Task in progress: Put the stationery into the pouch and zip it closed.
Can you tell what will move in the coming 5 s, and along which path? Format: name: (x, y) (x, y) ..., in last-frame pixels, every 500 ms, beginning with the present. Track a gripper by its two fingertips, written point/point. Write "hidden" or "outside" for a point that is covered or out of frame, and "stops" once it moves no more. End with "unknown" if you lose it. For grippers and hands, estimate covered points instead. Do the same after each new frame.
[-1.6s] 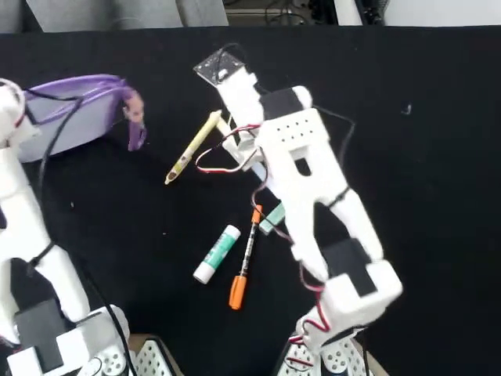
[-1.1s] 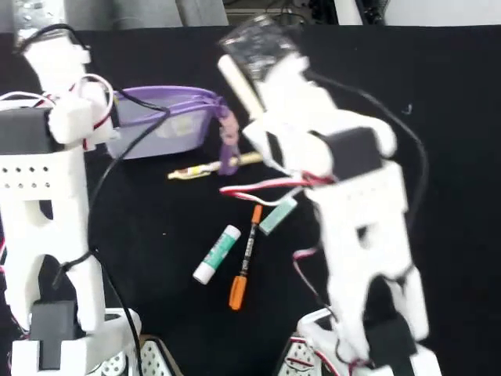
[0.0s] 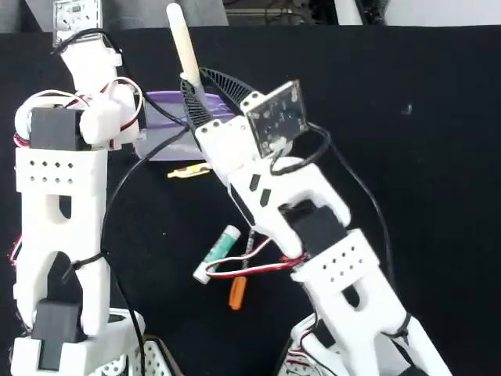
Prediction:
translucent pouch with purple zipper: (189, 126) (189, 126) (189, 127) (188, 126) (184, 124) (180, 122) (172, 120) (149, 112) (142, 110) stops
cream and pale blue pen: (193, 69) (195, 71) (189, 66) (184, 68) (186, 86) (194, 100) (231, 113) (278, 200) (259, 237) hidden hidden
left gripper: (139, 130)/(141, 122) (139, 130)/(141, 122) (140, 130)/(142, 122) (138, 130)/(140, 123) (132, 130)/(135, 122) (126, 128)/(129, 121) (117, 127)/(120, 119) (89, 124)/(93, 116) (81, 126)/(85, 118) stops
right gripper: (182, 77)/(200, 69) (184, 75)/(203, 66) (178, 70)/(196, 61) (175, 72)/(191, 63) (178, 91)/(194, 81) (188, 107)/(204, 96) (224, 117)/(241, 107) (269, 200)/(282, 191) (254, 239)/(265, 231) (255, 229)/(265, 221) (259, 225)/(273, 215)

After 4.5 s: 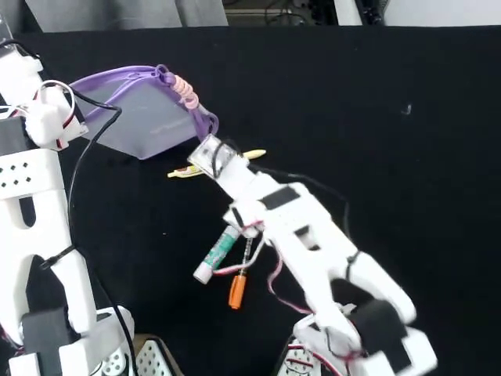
translucent pouch with purple zipper: (142, 110) (142, 110) (143, 110) (145, 111) (147, 111) (147, 111) (147, 112) (151, 113) (167, 117) (186, 123) (187, 123)
cream and pale blue pen: hidden hidden hidden (276, 232) (276, 232) hidden (274, 244) (271, 184) (251, 113) (221, 94) (207, 104)
left gripper: (81, 126)/(85, 118) (81, 126)/(85, 118) (83, 125)/(87, 117) (85, 125)/(89, 117) (87, 125)/(91, 117) (87, 125)/(91, 117) (88, 126)/(92, 118) (93, 127)/(97, 119) (112, 129)/(116, 121) (136, 131)/(139, 123) (139, 132)/(142, 124)
right gripper: (255, 229)/(265, 221) (259, 225)/(273, 215) (250, 179)/(277, 163) (241, 146)/(279, 124) (248, 204)/(279, 183) (251, 225)/(275, 209) (254, 226)/(264, 219) (247, 162)/(260, 154) (224, 90)/(240, 79) (196, 75)/(214, 62) (186, 88)/(205, 74)

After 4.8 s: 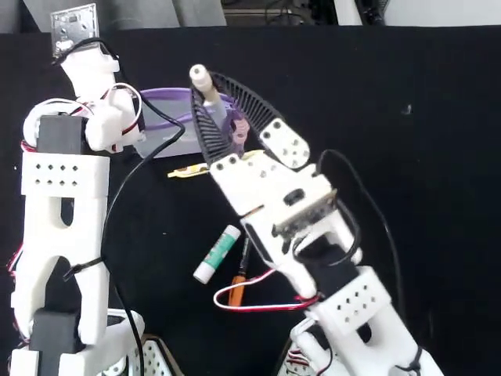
translucent pouch with purple zipper: (188, 123) (187, 123) (185, 124) (183, 122) (181, 121) (142, 111) (105, 105) (86, 106) (70, 107) (70, 107) (79, 107)
cream and pale blue pen: (215, 103) (193, 104) (178, 104) (178, 107) (178, 121) (152, 123) (123, 120) (103, 121) (86, 121) (86, 121) (92, 122)
yellow patterned pen: (217, 164) (217, 164) (217, 164) (217, 164) (217, 164) (217, 164) (217, 164) (217, 164) (217, 164) hidden (220, 125)
left gripper: (139, 132)/(142, 124) (139, 132)/(142, 124) (136, 131)/(139, 123) (134, 131)/(137, 123) (131, 130)/(134, 122) (88, 127)/(92, 120) (52, 128)/(56, 120) (36, 131)/(40, 123) (23, 133)/(27, 125) (24, 133)/(28, 125) (36, 130)/(40, 123)
right gripper: (192, 85)/(210, 72) (177, 92)/(197, 78) (165, 92)/(183, 79) (165, 90)/(194, 67) (177, 86)/(215, 55) (200, 70)/(241, 41) (209, 90)/(242, 63) (206, 138)/(223, 110) (202, 175)/(206, 150) (197, 164)/(200, 154) (202, 124)/(206, 115)

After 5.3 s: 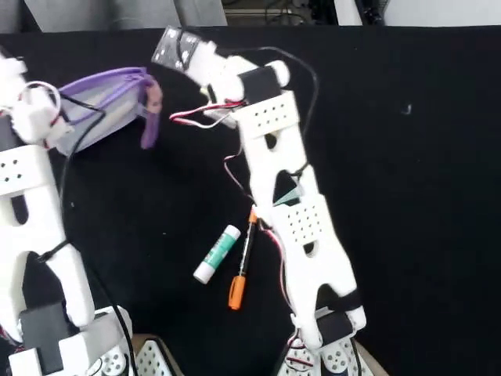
translucent pouch with purple zipper: (102, 110) (172, 121) (193, 126) (198, 128) (199, 128) (199, 129) (199, 129) (198, 129) (196, 129) (137, 113) (119, 112)
cream and pale blue pen: (106, 125) (172, 139) (192, 142) (196, 143) (197, 144) (198, 145) (197, 145) (196, 145) (195, 145) (141, 130) (123, 127)
yellow patterned pen: (235, 108) (257, 69) (270, 70) (259, 75) (242, 81) (226, 87) (214, 89) (203, 90) (198, 121) (148, 117) (128, 115)
left gripper: (63, 127)/(67, 119) (124, 129)/(127, 121) (142, 132)/(145, 124) (146, 133)/(149, 125) (147, 134)/(150, 126) (148, 135)/(151, 127) (147, 135)/(151, 127) (147, 135)/(150, 127) (146, 135)/(149, 127) (93, 124)/(96, 116) (73, 123)/(77, 115)
right gripper: (218, 101)/(223, 92) (236, 45)/(247, 37) (249, 25)/(270, 17) (240, 33)/(263, 24) (224, 49)/(248, 38) (208, 65)/(233, 52) (198, 70)/(222, 59) (190, 73)/(212, 63) (195, 74)/(243, 50) (219, 89)/(277, 55) (215, 177)/(261, 136)

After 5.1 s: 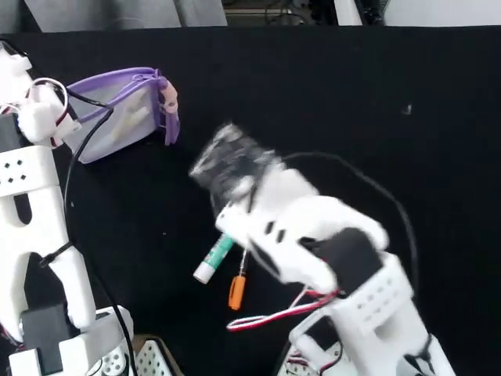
translucent pouch with purple zipper: (117, 112) (110, 111) (98, 108) (98, 108) (106, 109) (149, 115) (182, 124) (192, 130) (190, 132) (187, 130) (186, 130)
cream and pale blue pen: (121, 128) (116, 127) (109, 124) (109, 124) (117, 125) (155, 131) (188, 139) (200, 145) (201, 146) hidden hidden
yellow patterned pen: (126, 116) (121, 113) (110, 107) (110, 107) (118, 109) (159, 120) (190, 131) (201, 137) (202, 139) hidden hidden
green and white glue stick: (217, 254) hidden hidden hidden hidden hidden (267, 80) (255, 70) (229, 62) (191, 68) (185, 81)
orange and black marker: (244, 257) (244, 257) (244, 257) (248, 258) (264, 262) (267, 262) stops
left gripper: (72, 124)/(76, 116) (62, 123)/(66, 115) (52, 124)/(56, 116) (52, 124)/(56, 116) (60, 124)/(63, 116) (99, 125)/(103, 117) (133, 129)/(137, 121) (145, 134)/(148, 126) (143, 136)/(146, 128) (140, 134)/(143, 126) (138, 133)/(141, 125)
right gripper: (213, 197)/(255, 155) (220, 266)/(241, 225) (216, 277)/(226, 243) (220, 274)/(207, 250) (230, 258)/(221, 242) (246, 202)/(252, 184) (243, 120)/(264, 96) (230, 62)/(260, 43) (211, 46)/(242, 37) (179, 52)/(208, 47) (172, 68)/(200, 62)

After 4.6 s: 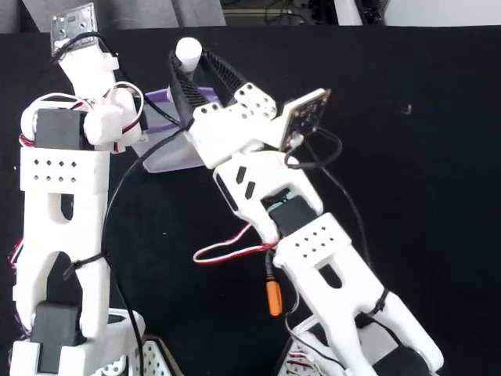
translucent pouch with purple zipper: (186, 129) (186, 130) (185, 131) (168, 122) (155, 117) (148, 114) (141, 112) (141, 112) (141, 112) (160, 118) (179, 125)
cream and pale blue pen: hidden hidden hidden hidden (170, 135) (161, 133) (152, 130) (152, 130) (152, 130) (169, 135) (186, 141)
yellow patterned pen: hidden hidden hidden hidden (166, 122) (160, 121) (153, 119) (153, 119) (153, 119) (170, 126) (187, 133)
green and white glue stick: (184, 69) (185, 83) (186, 98) (156, 122) (133, 136) (123, 136) (112, 136) (112, 136) (112, 136) (130, 140) (148, 144)
orange and black marker: (268, 262) (268, 262) (268, 262) (268, 262) (268, 262) (268, 262) (268, 262) (268, 262) (268, 262) (274, 228) (280, 195)
left gripper: (139, 133)/(142, 125) (138, 133)/(141, 125) (136, 132)/(139, 125) (114, 130)/(118, 123) (99, 129)/(103, 121) (93, 128)/(97, 120) (87, 127)/(91, 119) (87, 127)/(91, 119) (87, 128)/(91, 121) (106, 130)/(110, 122) (126, 132)/(129, 124)
right gripper: (172, 53)/(201, 49) (172, 71)/(200, 66) (172, 89)/(199, 83) (223, 75)/(266, 61) (254, 89)/(304, 72) (255, 148)/(297, 135) (257, 206)/(290, 198) (251, 234)/(279, 224) (259, 232)/(269, 229) (265, 198)/(278, 195) (272, 163)/(286, 161)

